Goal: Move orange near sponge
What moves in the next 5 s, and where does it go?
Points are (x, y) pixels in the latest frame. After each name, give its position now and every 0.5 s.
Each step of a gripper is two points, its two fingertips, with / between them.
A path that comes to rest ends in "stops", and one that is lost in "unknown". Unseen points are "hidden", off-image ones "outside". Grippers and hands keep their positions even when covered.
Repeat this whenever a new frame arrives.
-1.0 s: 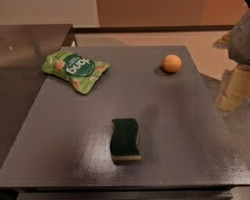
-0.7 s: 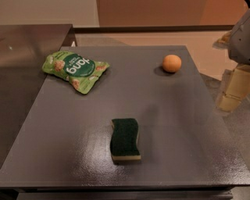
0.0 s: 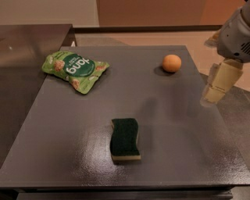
robot gripper: (205, 103)/(205, 43) (191, 89)/(198, 39) (177, 76)/(191, 36) (170, 75)/(184, 40) (163, 74)/(178, 44) (161, 73)/(176, 46) (160, 74)/(175, 47) (163, 74)/(172, 54) (166, 72)/(172, 59) (168, 72)/(173, 58) (171, 78)/(174, 61)

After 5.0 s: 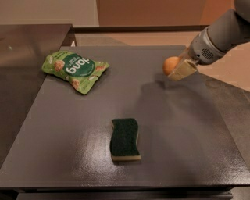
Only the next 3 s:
orange: (173, 67) (171, 80) (167, 95) (162, 109) (159, 119) (157, 121) (157, 122)
robot gripper: (171, 78)/(174, 61) (170, 92)/(171, 73) (167, 107)/(166, 86) (164, 121)/(161, 99) (161, 132)/(158, 108) (158, 135)/(156, 110) (159, 138)/(155, 111)

